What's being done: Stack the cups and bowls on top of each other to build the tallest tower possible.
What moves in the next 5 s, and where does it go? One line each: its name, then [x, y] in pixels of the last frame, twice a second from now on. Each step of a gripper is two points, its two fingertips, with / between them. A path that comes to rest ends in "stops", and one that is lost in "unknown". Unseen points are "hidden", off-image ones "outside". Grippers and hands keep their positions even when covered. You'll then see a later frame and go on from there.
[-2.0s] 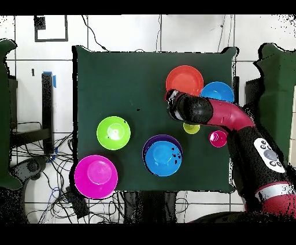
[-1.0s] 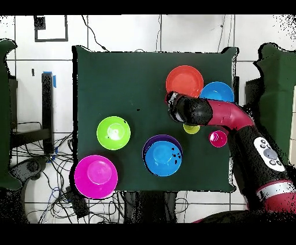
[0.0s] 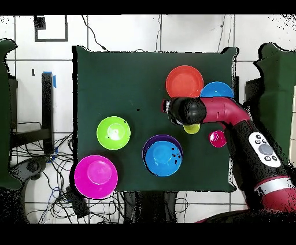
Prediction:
gripper: [167, 104]/[175, 104] [169, 106]/[178, 105] [171, 105]/[180, 104] [172, 101]/[181, 99] [173, 101]/[181, 98] [171, 103]/[180, 100] [171, 104]/[179, 100] [168, 107]/[175, 102] [165, 112]/[170, 106] [173, 115]/[179, 109] [184, 110]/[192, 106]

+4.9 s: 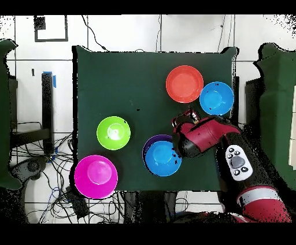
gripper: [181, 111]/[189, 107] [185, 108]/[193, 105] [186, 109]/[194, 106] [187, 111]/[195, 107] [187, 112]/[195, 108] [188, 112]/[196, 108] [188, 112]/[196, 109] [187, 112]/[195, 108] [188, 112]/[196, 109] [189, 113]/[197, 109] [187, 111]/[195, 107]

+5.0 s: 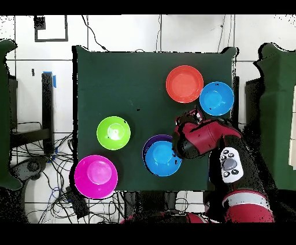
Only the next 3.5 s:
gripper: [187, 111]/[195, 107] [186, 111]/[194, 108] [183, 117]/[191, 113] [180, 120]/[187, 116] [176, 117]/[184, 112] [179, 115]/[187, 111] [182, 115]/[190, 111] [184, 113]/[192, 110]

